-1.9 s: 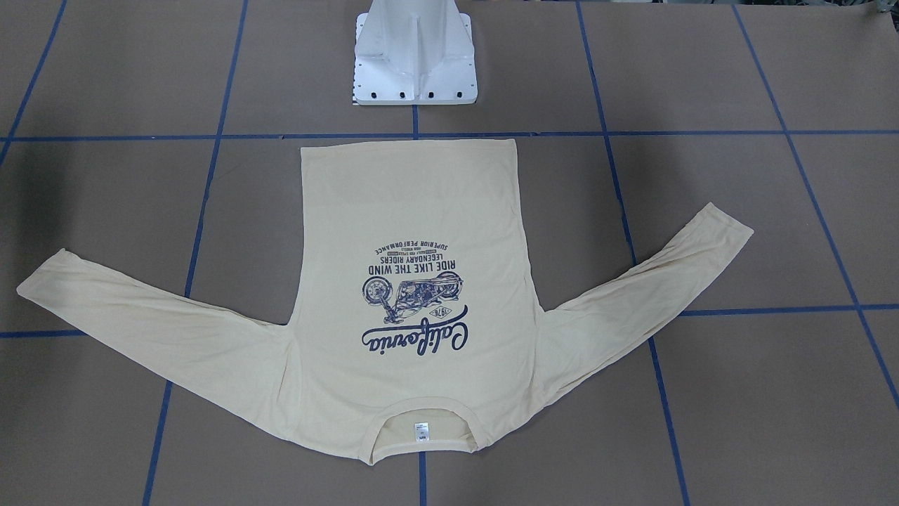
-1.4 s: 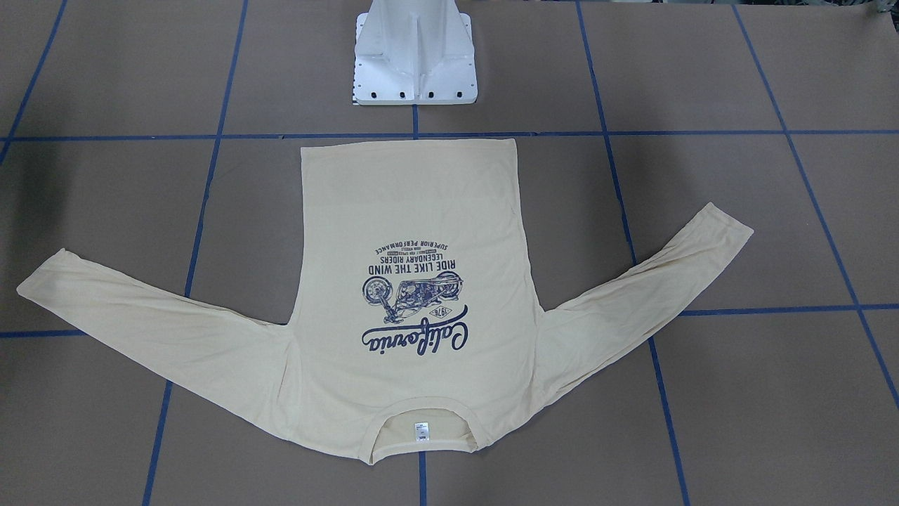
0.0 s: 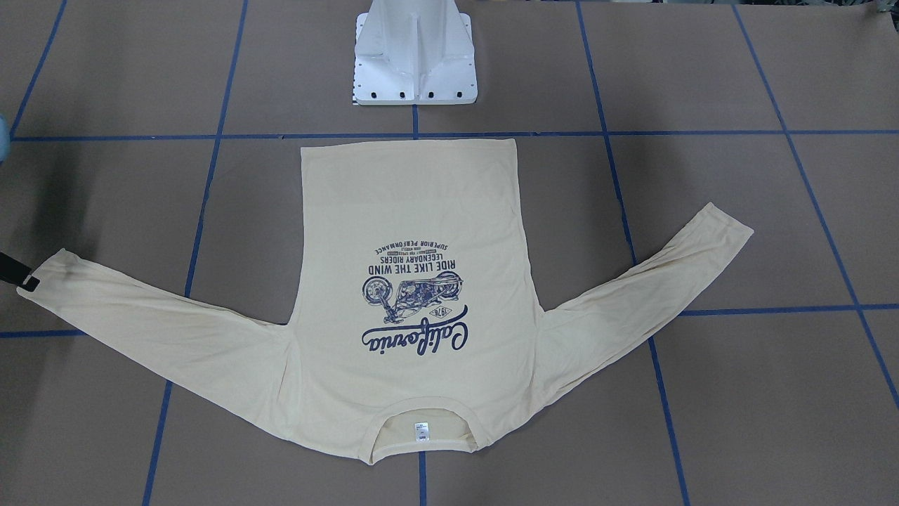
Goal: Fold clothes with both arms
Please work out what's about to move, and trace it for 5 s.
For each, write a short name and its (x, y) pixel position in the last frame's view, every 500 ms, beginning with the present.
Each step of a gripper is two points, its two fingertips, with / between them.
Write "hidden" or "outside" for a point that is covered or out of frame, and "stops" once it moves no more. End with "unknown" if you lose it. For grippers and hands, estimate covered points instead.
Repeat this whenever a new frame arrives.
cream long-sleeve printed shirt: (402, 306) (402, 306) (402, 306) (402, 306) (402, 306) (402, 306) (402, 306) (402, 306) (405, 307) (415, 307) (424, 307)
robot's left gripper: outside outside outside outside outside outside outside outside outside outside/(894, 168) outside/(890, 168)
robot's right gripper: (36, 286)/outside (47, 294)/(8, 283) (49, 298)/(13, 287) (45, 296)/(14, 287) (43, 295)/(17, 287) (40, 291)/(14, 283) (36, 290)/(19, 285) (33, 290)/(33, 289) (45, 284)/(44, 284) (152, 283)/(152, 283) (313, 286)/(313, 286)

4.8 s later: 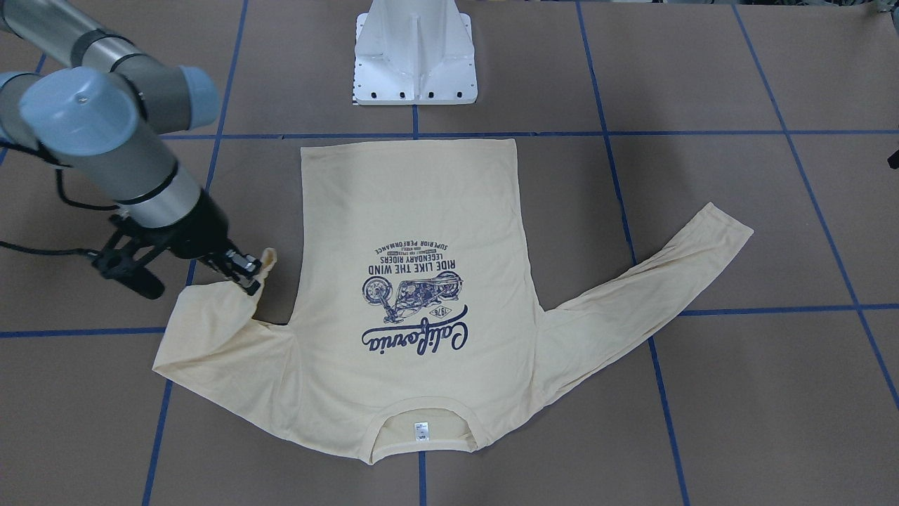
cream long-sleeve printed shirt: (420, 308) (430, 307) (439, 306) stops
robot's left gripper: outside/(891, 167) outside/(888, 168) outside/(884, 170) outside/(879, 170) (892, 191)/(842, 169) (841, 191)/(794, 172) (809, 203)/(764, 190) (782, 214)/(743, 202) (759, 229)/(730, 219) (757, 235)/(731, 226) (748, 235)/(733, 230)
robot's right gripper: (247, 290)/(247, 290) (406, 296)/(405, 296) (507, 306)/(507, 306) (540, 326)/(539, 325) (570, 348)/(544, 337) (596, 333)/(545, 313) (567, 317)/(520, 299) (538, 308)/(494, 292) (531, 303)/(489, 288) stops

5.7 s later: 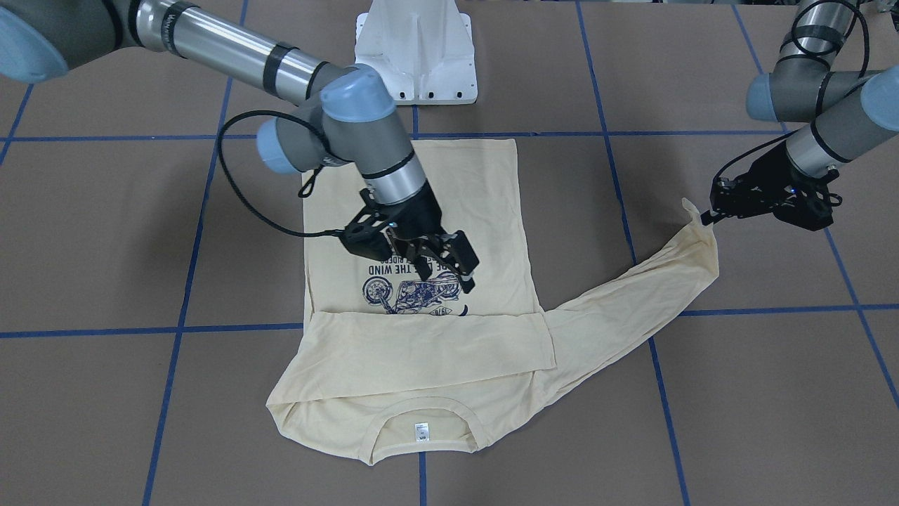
cream long-sleeve printed shirt: (441, 306) (432, 307) (425, 308) stops
robot's left gripper: (702, 224)/(702, 223) (590, 237)/(589, 237) (432, 283)/(432, 283) (338, 348)/(337, 348) (308, 374)/(307, 374) (285, 373)/(283, 373) (289, 363)/(258, 377) (286, 327)/(248, 337) (378, 260)/(345, 260) (435, 243)/(404, 239) (439, 244)/(408, 240)
robot's right gripper: (469, 291)/(429, 280) (329, 300)/(291, 290) (229, 305)/(189, 296) (185, 297)/(146, 292) (179, 295)/(140, 291) (178, 295)/(139, 290) (179, 294)/(140, 289) (235, 263)/(204, 256) (297, 206)/(267, 195) (312, 180)/(288, 166) (312, 162)/(288, 147)

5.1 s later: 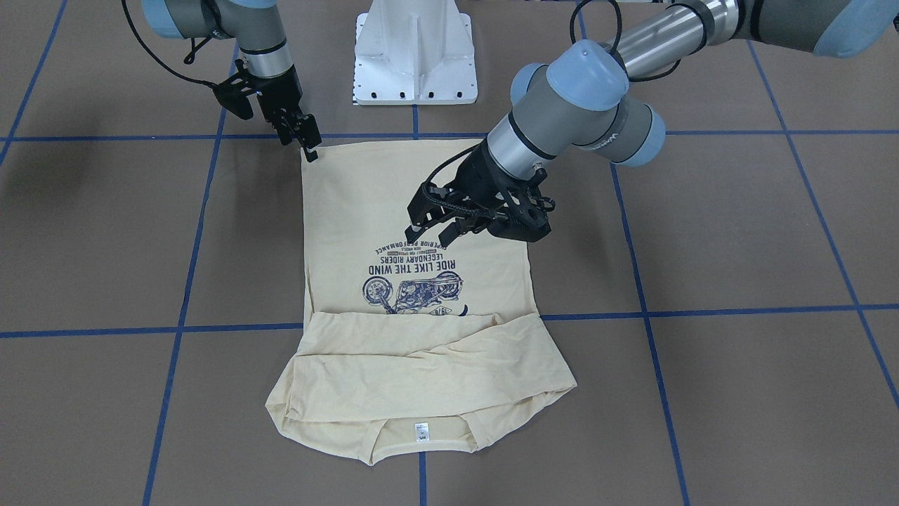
robot's left gripper: (439, 244)/(408, 240) (439, 244)/(408, 240) (441, 245)/(409, 241) (443, 245)/(410, 241) (446, 244)/(414, 241) (490, 204)/(462, 203) (521, 170)/(494, 174) (525, 152)/(499, 158) (515, 140)/(493, 146) stops
robot's right gripper: (313, 161)/(289, 146) (316, 157)/(293, 142) (316, 156)/(297, 143) (308, 151)/(308, 151) (309, 146)/(309, 146) stops

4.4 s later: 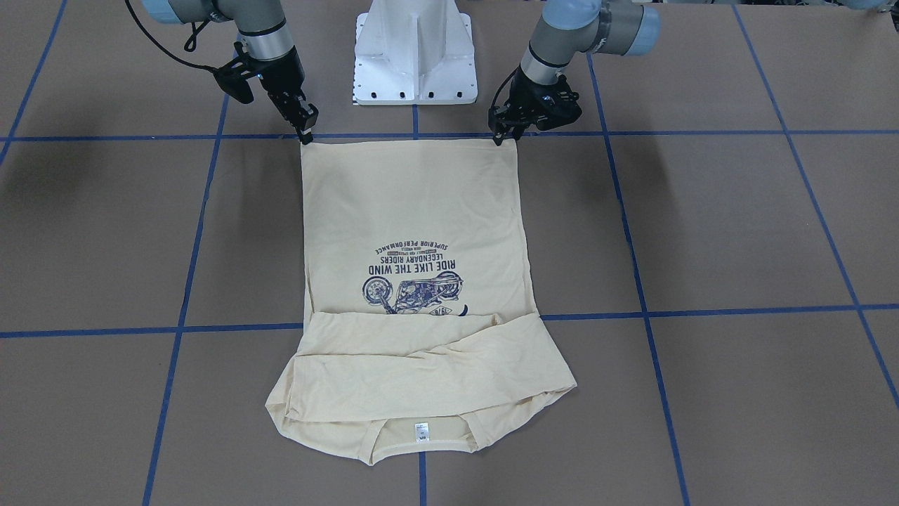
cream long-sleeve printed shirt: (419, 306) (419, 306) (418, 305) (418, 303) (417, 306) (418, 327) (419, 348) (420, 361) stops
robot's left gripper: (513, 140)/(495, 145) (513, 141)/(497, 145) (505, 143)/(505, 143) (506, 123)/(505, 123) (527, 160)/(527, 160) (546, 257)/(545, 257) (562, 341)/(562, 341) (561, 391)/(561, 391) (575, 415)/(574, 415) (567, 407)/(566, 408) (577, 402)/(555, 406)
robot's right gripper: (308, 144)/(308, 144) (307, 144)/(307, 144) (307, 144)/(307, 144) (307, 135)/(307, 135) (289, 172)/(289, 172) (281, 281)/(281, 281) (292, 377)/(292, 377) (286, 407)/(286, 407) (294, 416)/(294, 416) (300, 416)/(300, 416) (307, 424)/(299, 418)

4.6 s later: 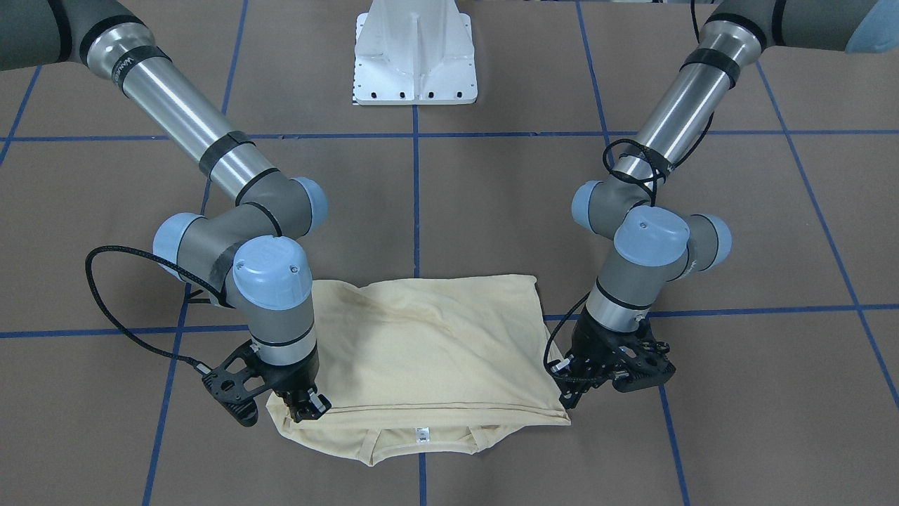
cream long-sleeve printed shirt: (421, 365) (421, 365) (421, 365) (421, 365) (421, 365) (421, 365) (421, 365) (401, 314) (381, 262) (375, 243) (373, 232)
robot's left gripper: (567, 406)/(564, 407) (581, 399)/(552, 405) (587, 378)/(558, 381) (597, 364)/(568, 365) (598, 360)/(569, 361) (604, 359)/(576, 360) (608, 360)/(579, 362) (603, 359)/(575, 360) (570, 332)/(541, 329) (526, 287)/(499, 283) (508, 221)/(480, 220)
robot's right gripper: (300, 416)/(300, 416) (311, 433)/(294, 418) (317, 405)/(281, 371) (308, 308)/(278, 282) (318, 306)/(292, 283) (329, 302)/(307, 282) (323, 291)/(320, 289) (317, 273)/(316, 272) (329, 156)/(329, 156) (339, 86)/(324, 78) (330, 107)/(300, 90)

